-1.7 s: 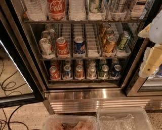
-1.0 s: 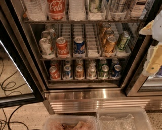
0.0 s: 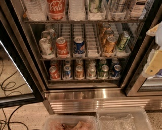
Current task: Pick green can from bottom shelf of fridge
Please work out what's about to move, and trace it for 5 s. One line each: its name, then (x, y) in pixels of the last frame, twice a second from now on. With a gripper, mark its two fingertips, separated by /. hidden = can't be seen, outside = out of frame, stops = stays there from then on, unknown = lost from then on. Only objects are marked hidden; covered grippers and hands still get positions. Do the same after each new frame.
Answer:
robot gripper: (144, 76)/(147, 33) (130, 92)/(137, 57) (125, 97)/(134, 64) (122, 97)/(133, 68) (117, 97)/(131, 74) (113, 97)/(129, 79) (109, 97)/(127, 83) (104, 96)/(126, 87) (104, 94)/(127, 86) (98, 95)/(125, 87) (99, 98)/(131, 87)

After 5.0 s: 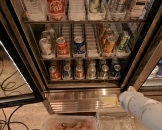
robot gripper: (99, 98)/(131, 87) (103, 98)/(135, 86) (111, 102)/(145, 93) (118, 106)/(154, 99) (119, 104)/(156, 97) (116, 101)/(151, 95) (105, 92)/(137, 91) (109, 91)/(141, 92) (107, 90)/(140, 91) (104, 84)/(134, 90) (103, 82)/(133, 89)

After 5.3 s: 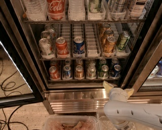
robot gripper: (104, 82)/(134, 89) (100, 81)/(128, 91) (100, 80)/(127, 91) (101, 80)/(128, 92) (100, 80)/(127, 93) (100, 80)/(126, 93) (99, 81)/(125, 93) (99, 83)/(125, 90) (98, 84)/(125, 89) (97, 83)/(124, 87) (97, 83)/(124, 86)

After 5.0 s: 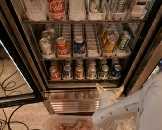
robot gripper: (97, 83)/(124, 86) (97, 83)/(124, 84) (96, 84)/(123, 84) (95, 83)/(122, 81) (93, 80)/(119, 78) (94, 79)/(119, 77) (96, 78)/(117, 76) (96, 78)/(117, 75) (96, 77)/(116, 75) (97, 76)/(114, 74) (98, 74)/(112, 73)

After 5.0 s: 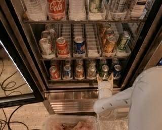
robot gripper: (98, 74)/(112, 73) (96, 71)/(111, 71) (96, 71)/(111, 70) (96, 71)/(110, 70) (96, 70)/(110, 70) (97, 70)/(110, 70) (97, 70)/(110, 70) (96, 70)/(111, 70) (96, 69)/(111, 70) (98, 69)/(110, 70) (98, 69)/(110, 70)

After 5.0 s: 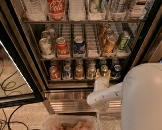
green soda can: (104, 71) (104, 71) (103, 71) (103, 71) (103, 71) (103, 71) (104, 71) (104, 72) (105, 76) stops
green soda can: (102, 65) (102, 65) (102, 65) (102, 65) (102, 65) (102, 66) (103, 67) (103, 68) (103, 70) stops
robot gripper: (98, 69)/(110, 70) (98, 69)/(110, 70) (98, 69)/(109, 70) (98, 69)/(109, 70) (98, 68)/(109, 69) (98, 68)/(110, 69) (98, 68)/(110, 69) (99, 69)/(110, 71) (99, 72)/(111, 74) (100, 73)/(112, 74) (100, 73)/(112, 75)

